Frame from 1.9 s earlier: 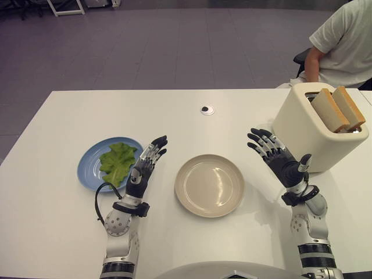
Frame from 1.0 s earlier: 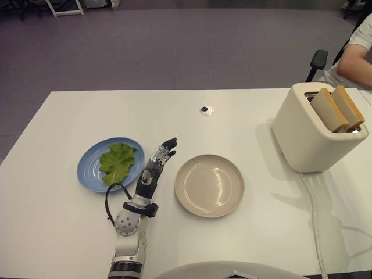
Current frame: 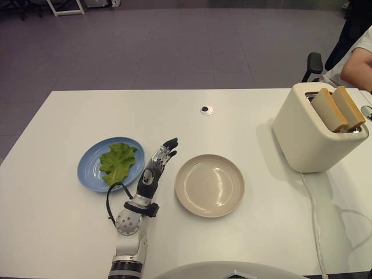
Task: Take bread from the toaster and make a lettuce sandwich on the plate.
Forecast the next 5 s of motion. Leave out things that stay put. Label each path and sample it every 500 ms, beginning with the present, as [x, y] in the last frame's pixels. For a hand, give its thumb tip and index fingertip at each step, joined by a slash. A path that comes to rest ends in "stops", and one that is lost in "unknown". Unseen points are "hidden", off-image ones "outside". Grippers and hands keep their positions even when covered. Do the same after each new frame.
white bread slice: [344, 112] [344, 112] [344, 112] [348, 98] [318, 101] [236, 137] [213, 167] [211, 183] stops
left robot hand: [148, 174]/[177, 138] [147, 174]/[176, 139] [146, 174]/[176, 139] [146, 174]/[175, 139] [146, 173]/[175, 138] [147, 171]/[176, 137] [147, 170]/[177, 136] [146, 172]/[176, 137] [142, 163]/[161, 124] [131, 161]/[116, 133] [112, 176]/[107, 162]
right robot hand: [371, 119]/[369, 116] [357, 118]/[361, 109] [350, 120]/[357, 108] outside outside [230, 144]/[223, 132] [222, 176]/[212, 166] [221, 212]/[203, 174] [241, 192]/[220, 143] [263, 164]/[241, 116] [265, 160]/[243, 115]

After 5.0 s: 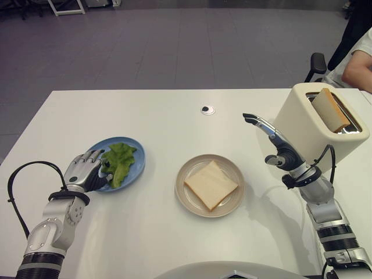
green lettuce leaf: [117, 163] [116, 163] [113, 160] [130, 154] [205, 165] [210, 171] [216, 178] stops
left robot hand: [112, 176]/[107, 162] [109, 175]/[107, 165] [104, 166]/[102, 156] [119, 157]/[119, 146] [193, 164]/[194, 153] [202, 178]/[200, 160] [211, 191]/[205, 167] [205, 178]/[199, 142] [194, 164]/[203, 128] [181, 161]/[190, 121] [180, 161]/[188, 122]
right robot hand: [265, 160]/[243, 115] [264, 162]/[241, 117] [265, 160]/[243, 115] [266, 159]/[244, 113] [266, 156]/[245, 109] [267, 155]/[245, 108] [267, 155]/[245, 107] [274, 151]/[256, 99] [319, 118]/[326, 83] [324, 117]/[333, 96] [330, 117]/[339, 100]

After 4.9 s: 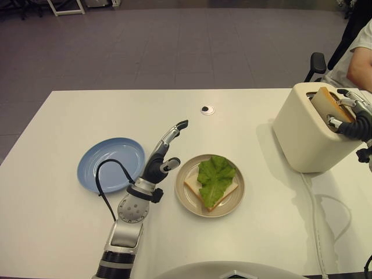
white bread slice: [211, 185] [211, 185] [211, 185] [210, 186] [209, 186] [207, 186] [205, 186] [205, 186] [204, 176] [203, 163] [201, 150]
white bread slice: [330, 112] [334, 102] [334, 78] [284, 114] [234, 151] [204, 178] [202, 182] [202, 183] [201, 172] [200, 159] [199, 146]
green lettuce leaf: [216, 180] [216, 180] [216, 180] [215, 180] [214, 180] [211, 180] [208, 179] [209, 178] [206, 168] [204, 156] [201, 143]
beige plate: [209, 186] [209, 186] [209, 186] [209, 186] [208, 186] [206, 186] [204, 186] [204, 186] [203, 175] [202, 162] [201, 148]
left robot hand: [180, 161]/[188, 121] [181, 162]/[188, 123] [179, 161]/[185, 121] [169, 156]/[178, 119] [160, 152]/[171, 117] [154, 149]/[167, 115] [154, 150]/[168, 115] [171, 176]/[180, 136] [179, 183]/[186, 152] [184, 185]/[189, 165] [189, 187]/[192, 177]
right robot hand: [328, 120]/[337, 103] [335, 106]/[345, 90] [346, 84]/[356, 63] [298, 120]/[300, 103] [250, 156]/[244, 144] [223, 182]/[212, 173] [232, 206]/[206, 179] [255, 205]/[224, 170] [251, 196]/[228, 168] [241, 187]/[227, 169] [230, 177]/[226, 170]
human hand: outside outside outside outside outside outside outside [13, 55]/[13, 59] [79, 49]/[79, 54] [162, 43]/[160, 47] [245, 37]/[242, 41]

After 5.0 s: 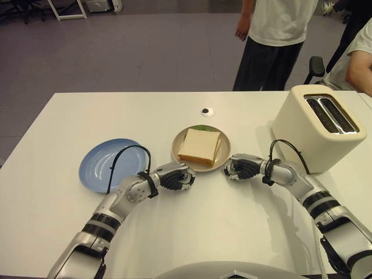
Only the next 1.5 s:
white bread slice: [201, 150] [201, 147] [201, 144] [201, 142]
beige plate: [201, 148] [201, 145] [201, 142] [201, 141]
left robot hand: [189, 187]/[192, 177] [168, 181]/[180, 159] [148, 175]/[167, 140] [135, 171]/[160, 129]
right robot hand: [230, 177]/[226, 170] [258, 165]/[241, 149] [286, 154]/[256, 128] [302, 146]/[264, 116]

